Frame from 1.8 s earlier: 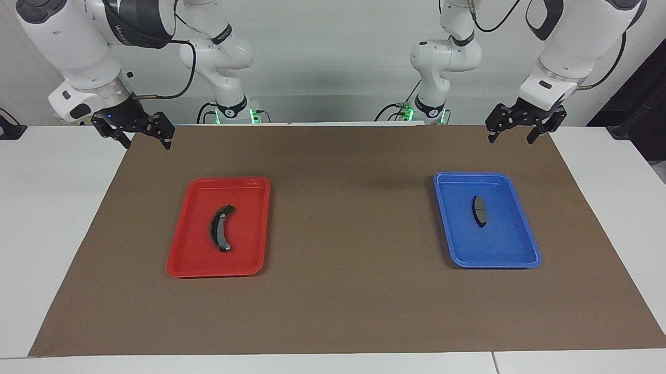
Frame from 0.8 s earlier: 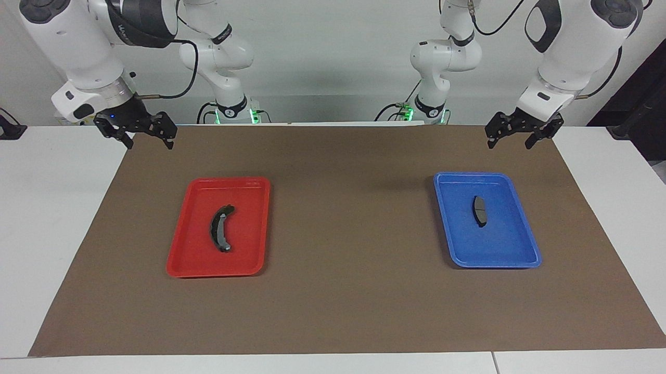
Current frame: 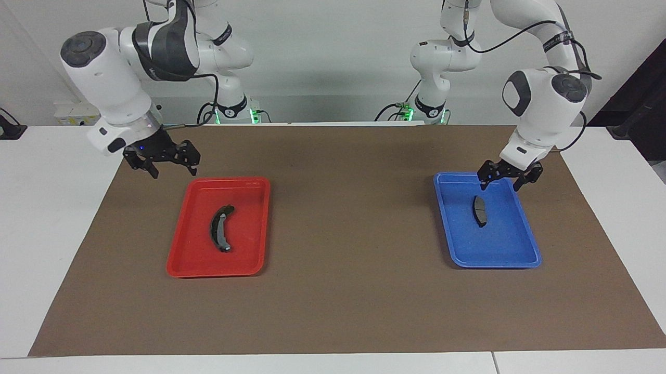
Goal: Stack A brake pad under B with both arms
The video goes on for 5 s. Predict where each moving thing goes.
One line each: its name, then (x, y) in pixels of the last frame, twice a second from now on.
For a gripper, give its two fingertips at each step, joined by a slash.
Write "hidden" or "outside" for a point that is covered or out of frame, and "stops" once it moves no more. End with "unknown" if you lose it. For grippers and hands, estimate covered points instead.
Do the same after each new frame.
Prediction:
long curved brake shoe: (222, 229) (222, 229) (222, 229) (222, 229) (222, 229) (222, 229) (222, 229) (218, 227) (213, 220) (210, 215) (210, 215)
small dark brake pad: (480, 211) (480, 211) (480, 211) (480, 211) (483, 211) (479, 209) (434, 201) (377, 199) (357, 210) (343, 220) (344, 222)
robot's left gripper: (485, 188)/(516, 188) (472, 204)/(500, 205) (469, 209)/(495, 209) (471, 211)/(488, 211) (475, 211)/(486, 211) (485, 206)/(498, 207) (418, 198)/(432, 198) (369, 200)/(382, 198) (340, 213)/(352, 211) (336, 221)/(347, 219) (339, 225)/(353, 223)
robot's right gripper: (158, 175)/(193, 173) (185, 211)/(218, 209) (198, 222)/(227, 219) (202, 227)/(226, 225) (208, 227)/(228, 226) (210, 227)/(227, 225) (212, 227)/(225, 226) (209, 226)/(222, 225) (203, 216)/(217, 214) stops

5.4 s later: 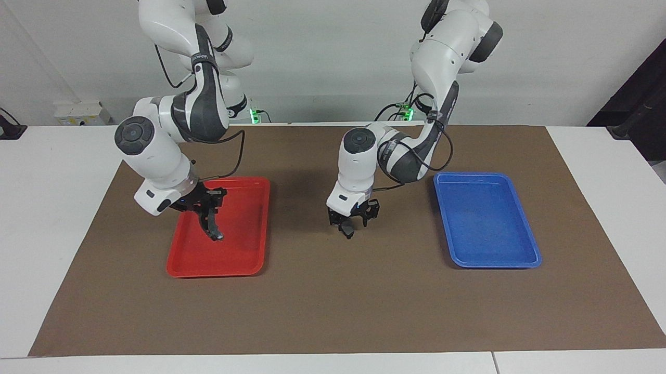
long curved brake shoe: (210, 215) (232, 212) (289, 208) (339, 217) (342, 220) stops
robot's left gripper: (341, 230)/(363, 226) (368, 214)/(398, 209) (444, 172)/(479, 169) (492, 153)/(527, 153) stops
robot's right gripper: (202, 213)/(216, 211) (216, 212)/(230, 210) (277, 204)/(291, 202) (329, 217)/(342, 216) (329, 222)/(342, 220) (332, 221)/(344, 219) (333, 220)/(345, 217) (333, 220)/(345, 218) (335, 219)/(347, 217) (331, 219)/(352, 214) (310, 210)/(339, 205)

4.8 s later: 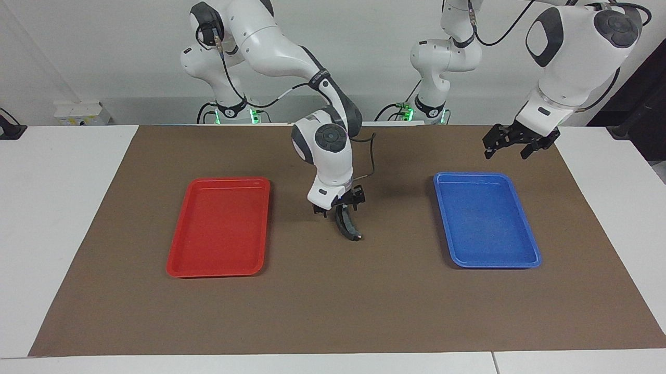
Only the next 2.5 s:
robot's right gripper: (326, 215)/(353, 209) (264, 202)/(296, 200) (183, 169)/(217, 172) (150, 150)/(186, 152) (141, 148)/(178, 151) (134, 145)/(171, 148)

